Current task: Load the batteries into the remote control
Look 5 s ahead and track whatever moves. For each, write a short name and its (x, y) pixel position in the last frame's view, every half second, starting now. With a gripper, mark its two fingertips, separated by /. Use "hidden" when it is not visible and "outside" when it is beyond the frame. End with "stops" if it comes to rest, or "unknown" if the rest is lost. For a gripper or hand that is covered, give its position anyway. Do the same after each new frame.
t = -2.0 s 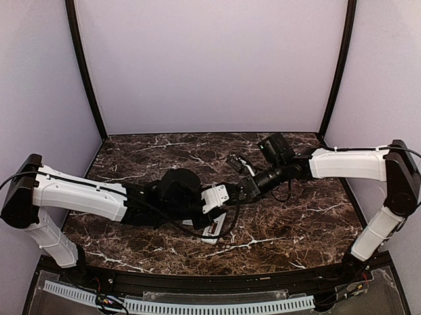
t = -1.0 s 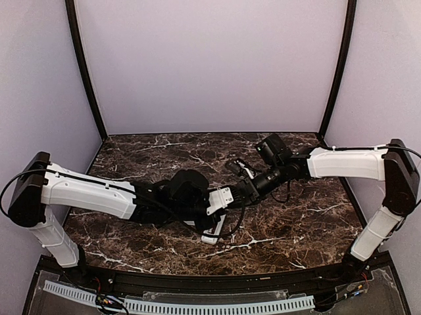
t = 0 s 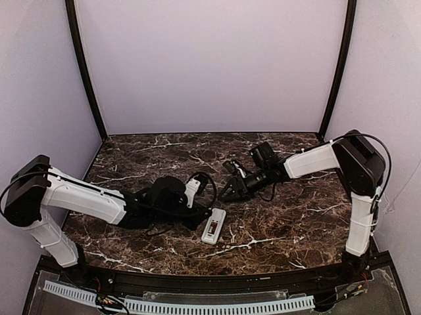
left gripper: (211, 215)/(210, 212) (211, 219)/(210, 217) (211, 222)/(210, 220) (214, 230)/(213, 227) (215, 231)/(214, 228) (215, 231)/(214, 229) (197, 235)/(195, 232) (197, 238)/(196, 235) (197, 239)/(197, 236) stops
right gripper: (219, 198)/(221, 201) (214, 204)/(216, 207) (216, 212)/(219, 214) (219, 212)/(222, 215) (219, 212)/(222, 215) (219, 212)/(222, 214) (216, 211)/(218, 213) (212, 219)/(215, 220) (212, 226)/(214, 227) stops

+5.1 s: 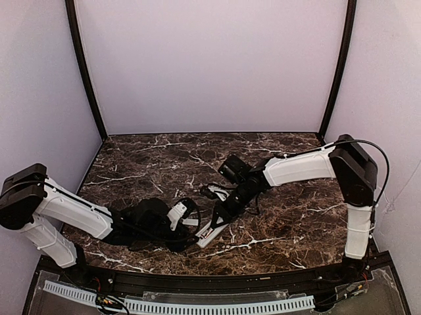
white remote control: (212, 232) (211, 232) (210, 233) (208, 234) (208, 234) (208, 233) (211, 232) (212, 231) (213, 231) (213, 230) (212, 218)
small battery: (207, 233) (207, 233) (205, 234) (204, 235) (204, 235) (204, 235) (207, 234) (208, 233) (209, 232) (209, 231) (208, 219)
left gripper: (199, 240)/(198, 238) (198, 241)/(198, 238) (197, 243)/(196, 240) (188, 231)/(184, 225) (185, 232)/(182, 226) (185, 230)/(181, 225) (189, 231)/(185, 225) (200, 237)/(193, 229) (211, 243)/(201, 234) (213, 240)/(202, 233) (213, 229)/(202, 222)
right gripper: (211, 226)/(214, 228) (210, 228)/(213, 229) (210, 230)/(212, 231) (210, 230)/(212, 231) (207, 230)/(210, 232) (208, 230)/(211, 231) (215, 222)/(218, 224) (225, 212)/(228, 215) (235, 202)/(239, 206) (235, 202)/(238, 207) (229, 204)/(233, 211)

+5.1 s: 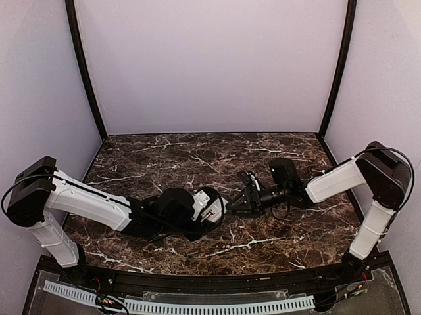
white remote control: (212, 213) (214, 212) (215, 212) (217, 214) (217, 214) (220, 214) (225, 218) (227, 224) stops
small battery: (208, 215) (210, 214) (211, 215) (213, 217) (213, 216) (216, 217) (221, 222) (223, 227) (226, 226) stops
left gripper: (213, 226)/(203, 218) (214, 225)/(204, 218) (214, 221)/(202, 212) (214, 218)/(204, 209) (217, 222)/(212, 216) (214, 222)/(210, 218) (206, 222)/(203, 218) (202, 222)/(200, 216) (200, 223)/(199, 217) (201, 223)/(201, 219) (202, 223)/(201, 220)
right gripper: (226, 205)/(232, 212) (221, 203)/(225, 208) (221, 204)/(225, 208) (223, 203)/(226, 208) (223, 203)/(226, 208) (225, 203)/(228, 209) (231, 208)/(234, 213) (231, 214)/(234, 219) (232, 213)/(239, 218) (237, 209)/(246, 213) (240, 208)/(247, 212)

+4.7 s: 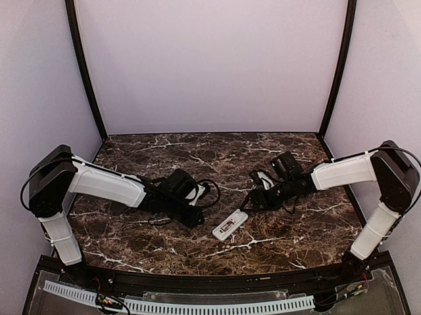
white remote control: (230, 225) (230, 225) (226, 227) (221, 230) stops
white battery cover: hidden hidden hidden (195, 206) (200, 198) (206, 189) (209, 185) (209, 187) (206, 195) (203, 202) (201, 209)
small battery: (226, 226) (226, 226) (221, 227) (216, 228) stops
left gripper: (202, 223)/(201, 220) (201, 224)/(201, 220) (200, 216)/(200, 212) (199, 208)/(199, 204) (203, 199)/(202, 196) (206, 190)/(206, 187) (209, 184)/(209, 181) (208, 184)/(207, 180) (195, 177)/(195, 174) (182, 171)/(182, 168) (169, 165)/(169, 162)
right gripper: (240, 207)/(247, 211) (240, 208)/(247, 212) (237, 217)/(242, 221) (234, 226)/(238, 231) (229, 209)/(229, 221) (224, 190)/(220, 212) (217, 178)/(211, 202) (209, 179)/(204, 196) (206, 189)/(202, 202) (202, 199)/(200, 209) (199, 209)/(198, 215)

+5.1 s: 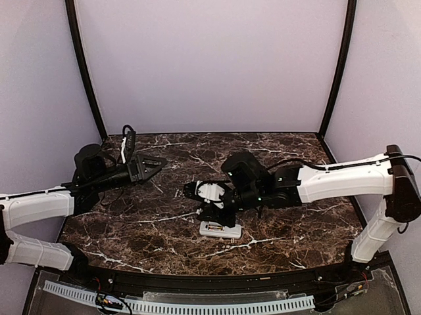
white battery cover: (200, 211) (201, 213) (203, 214) (204, 216) (205, 217) (206, 219) (208, 220) (209, 222) (210, 223) (212, 225) (213, 226)
left gripper: (166, 163)/(166, 160) (166, 164)/(166, 161) (167, 165)/(167, 162) (167, 167)/(167, 163) (168, 168)/(168, 165) (168, 169)/(168, 166) (169, 170)/(169, 167) (169, 171)/(169, 168) (170, 172)/(170, 169) stops
right gripper: (198, 212)/(198, 217) (199, 213)/(199, 218) (200, 215)/(201, 220) (201, 216)/(202, 221) (202, 217)/(203, 222) (204, 219)/(204, 223) (205, 220)/(206, 224) (206, 221)/(207, 225) (207, 223)/(208, 227) (208, 224)/(210, 228) (209, 226)/(211, 229)

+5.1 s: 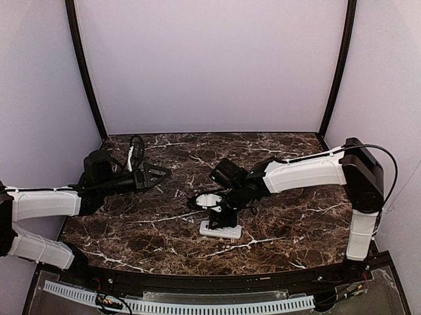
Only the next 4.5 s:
white battery cover: (213, 226) (213, 226) (212, 234) (212, 241) (212, 241) (212, 241) hidden (206, 244) stops
right gripper: (209, 226)/(211, 229) (209, 226)/(211, 229) (211, 227)/(213, 231) (212, 230)/(214, 233) (205, 239)/(212, 242) (206, 243)/(214, 247) (201, 243)/(211, 248) (198, 243)/(210, 248) (197, 241)/(208, 247) (198, 231)/(208, 236)

